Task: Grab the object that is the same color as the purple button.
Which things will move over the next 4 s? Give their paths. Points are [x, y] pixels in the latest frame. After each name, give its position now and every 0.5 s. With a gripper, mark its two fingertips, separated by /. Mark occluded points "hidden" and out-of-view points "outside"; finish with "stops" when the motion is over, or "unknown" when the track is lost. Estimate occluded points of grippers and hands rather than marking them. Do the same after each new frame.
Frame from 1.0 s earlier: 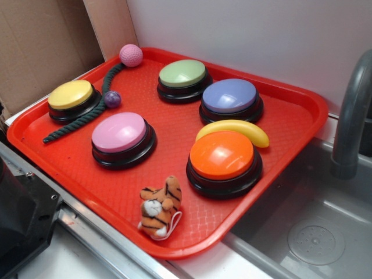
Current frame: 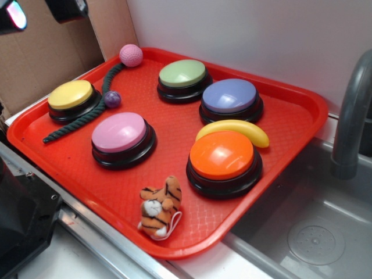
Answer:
small purple ball: [112, 99] [112, 99] [112, 99] [115, 97] [121, 93] [118, 80] [108, 62] [99, 43] [94, 32]
robot's right gripper: [28, 32]/[76, 23] [56, 75]/[100, 60] [74, 110]/[99, 88] [95, 114]/[113, 91] [109, 114]/[127, 91] [121, 109]/[135, 93] [120, 109]/[137, 95] [101, 75]/[127, 66] [88, 29]/[115, 26]

